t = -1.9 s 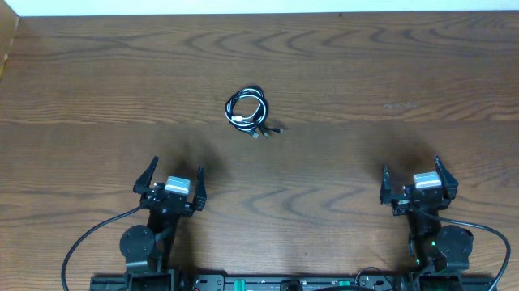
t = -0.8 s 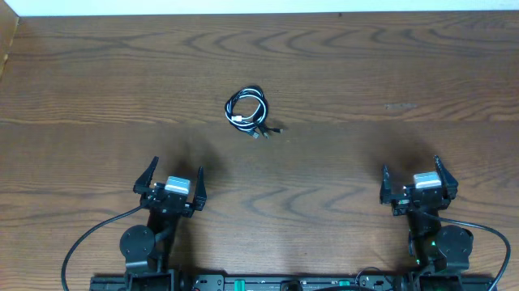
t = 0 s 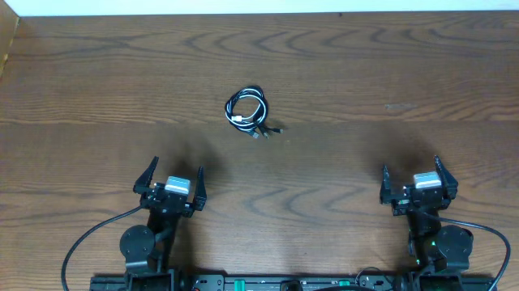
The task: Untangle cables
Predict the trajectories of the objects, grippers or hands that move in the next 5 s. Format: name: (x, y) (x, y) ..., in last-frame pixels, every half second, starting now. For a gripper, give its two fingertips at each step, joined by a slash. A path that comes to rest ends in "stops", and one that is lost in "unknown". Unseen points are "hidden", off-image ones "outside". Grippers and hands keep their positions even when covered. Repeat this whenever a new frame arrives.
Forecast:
black cable: (250, 112) (250, 112) (250, 112) (250, 112) (250, 112) (250, 112) (250, 109) (261, 108) (300, 109) (305, 131) (301, 130)
white cable: (247, 111) (247, 111) (247, 111) (247, 111) (247, 111) (247, 111) (248, 110) (258, 109) (294, 111) (300, 133) (297, 131)
robot's left gripper: (161, 159)/(202, 169) (166, 160)/(207, 170) (177, 142)/(217, 160) (195, 98)/(229, 113) (218, 85)/(249, 93) (216, 91)/(243, 97) (227, 99)/(241, 104) (240, 106)/(242, 106) (276, 104)/(277, 105) (284, 121)/(285, 122) (280, 120)/(281, 120)
robot's right gripper: (384, 166)/(431, 157) (384, 165)/(431, 157) (385, 161)/(433, 153) (382, 132)/(429, 119) (372, 107)/(414, 93) (369, 109)/(403, 100) (370, 109)/(400, 101) (371, 105)/(396, 99) (353, 95)/(369, 94) (322, 115)/(332, 112) (314, 127)/(314, 127)

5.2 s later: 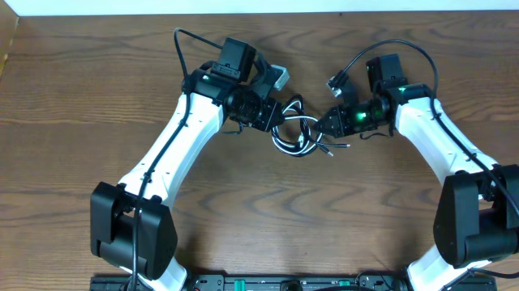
black cable: (300, 130) (294, 129) (293, 129) (292, 129) (308, 130) (340, 129) (329, 125) (323, 118) (332, 111) (334, 111) (338, 113)
white cable: (295, 131) (289, 131) (288, 131) (288, 130) (304, 131) (333, 132) (327, 131) (324, 130) (330, 125) (330, 127) (340, 129)
robot's left gripper: (280, 120)/(282, 120) (276, 119)/(277, 119) (275, 119)/(277, 119) (276, 122)/(277, 122) (280, 125)/(281, 125) (276, 124)/(277, 124) (267, 115)/(290, 115) (273, 108)/(297, 109) (290, 118)/(311, 126) (297, 124)/(315, 134) (313, 126)/(324, 136)
robot's right gripper: (317, 127)/(317, 127) (350, 130)/(352, 131) (308, 119)/(319, 117) (301, 122)/(312, 121) (316, 135)/(322, 135) (359, 139)/(359, 139) (338, 119)/(338, 119) (325, 111)/(325, 111) (336, 104)/(336, 104) (334, 105)/(334, 105) (333, 108)/(333, 108)

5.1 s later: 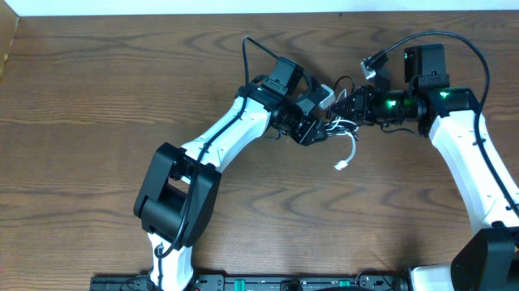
black cable: (339, 113) (348, 112) (362, 132) (367, 139) (370, 143) (373, 146) (361, 144) (337, 139) (321, 139) (310, 138) (299, 128)
white cable: (342, 129) (349, 131) (368, 137) (373, 143) (376, 147) (379, 149) (366, 147) (341, 143) (326, 143) (313, 143) (298, 136)
robot's left gripper: (318, 128)/(327, 137) (329, 129)/(329, 130) (325, 127)/(326, 128) (327, 119)/(334, 122) (339, 123)/(357, 132) (344, 130)/(352, 133) (333, 141)/(334, 141) (314, 119)/(315, 119) (305, 121)/(307, 121) (304, 121)/(305, 121) (294, 105)/(295, 105)
robot's right gripper: (333, 109)/(333, 109) (344, 106)/(344, 106) (392, 136)/(394, 137) (414, 142)/(446, 155) (409, 140)/(442, 154) (408, 139)/(441, 153) (402, 132)/(433, 147) (342, 105)/(361, 110) (316, 116)/(334, 118) (318, 124)/(332, 128) (320, 135)/(328, 137)

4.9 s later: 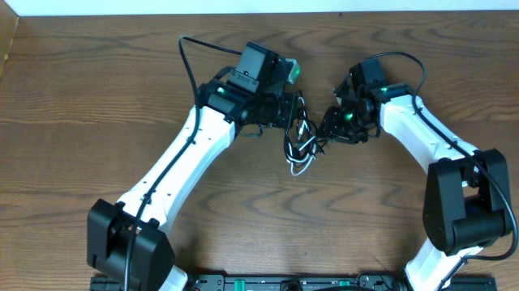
black cable: (302, 134) (290, 113) (279, 96) (274, 108) (271, 111) (272, 111) (276, 108) (279, 110) (280, 112) (276, 96) (280, 89)
white cable: (302, 142) (289, 118) (277, 98) (273, 111) (270, 115) (271, 114) (272, 108) (271, 106) (271, 108) (275, 98) (282, 89)
robot's left gripper: (296, 113)/(297, 113) (264, 74)/(266, 74) (265, 83)/(266, 83) (265, 94)/(266, 94) (264, 97)/(266, 97) (264, 96)/(265, 96) (260, 92)/(261, 93) (260, 92)/(262, 93) (265, 94)/(266, 94) (263, 73)/(264, 73) (267, 67)/(268, 66)
robot's right gripper: (317, 134)/(328, 137) (350, 138)/(350, 138) (333, 89)/(345, 95) (296, 84)/(309, 101) (276, 106)/(286, 119) (285, 121)/(285, 121) (345, 144)/(351, 146) (310, 111)/(335, 112) (296, 102)/(314, 99) (279, 99)/(296, 96) (295, 101)/(310, 105)

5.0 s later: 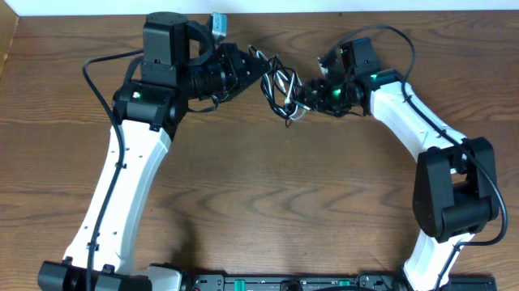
black cable: (280, 88) (267, 79) (272, 85) (277, 92) (281, 98) (316, 117) (307, 138) (303, 143) stops
white cable: (283, 89) (282, 101) (279, 103) (275, 106) (272, 108) (305, 133) (309, 145) stops
robot's left gripper: (266, 66)/(266, 65) (252, 61)/(252, 61) (262, 84)/(263, 84) (269, 91)/(270, 90) (271, 92)/(272, 91) (258, 90)/(260, 89) (253, 104)/(261, 103) (275, 127)/(284, 127) (286, 132)/(297, 135) (287, 134)/(298, 141) (292, 134)/(302, 141)
robot's right gripper: (298, 103)/(312, 107) (343, 118)/(362, 125) (322, 90)/(338, 88) (287, 100)/(300, 92) (290, 97)/(304, 96) (331, 108)/(341, 109) (321, 111)/(331, 111) (341, 107)/(359, 108) (348, 107)/(368, 110) stops

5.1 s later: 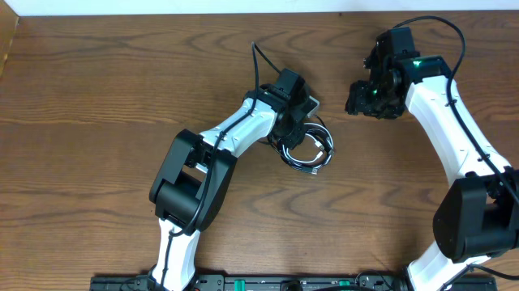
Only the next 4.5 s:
black cable: (302, 143) (307, 140) (307, 112) (302, 111) (294, 124) (291, 138) (291, 138) (290, 139) (288, 130) (286, 119)
white cable: (308, 146) (314, 139) (313, 106) (311, 103) (307, 115) (302, 129) (302, 129) (301, 130) (297, 124) (292, 113)
robot's left gripper: (292, 134)/(302, 141) (300, 141)/(301, 142) (296, 90)/(298, 90) (297, 88)/(298, 89) (276, 85)/(277, 86) (289, 109)/(295, 110) (281, 127)/(291, 130) (283, 130)/(284, 131) (283, 86)/(285, 87) (279, 89)/(281, 89)
robot's right gripper: (347, 107)/(369, 110) (345, 110)/(367, 113) (318, 104)/(338, 102) (323, 101)/(338, 103) (359, 110)/(361, 110) (359, 110)/(373, 114) (356, 111)/(377, 115) (355, 112)/(377, 115) (318, 101)/(336, 101) (304, 96)/(317, 98)

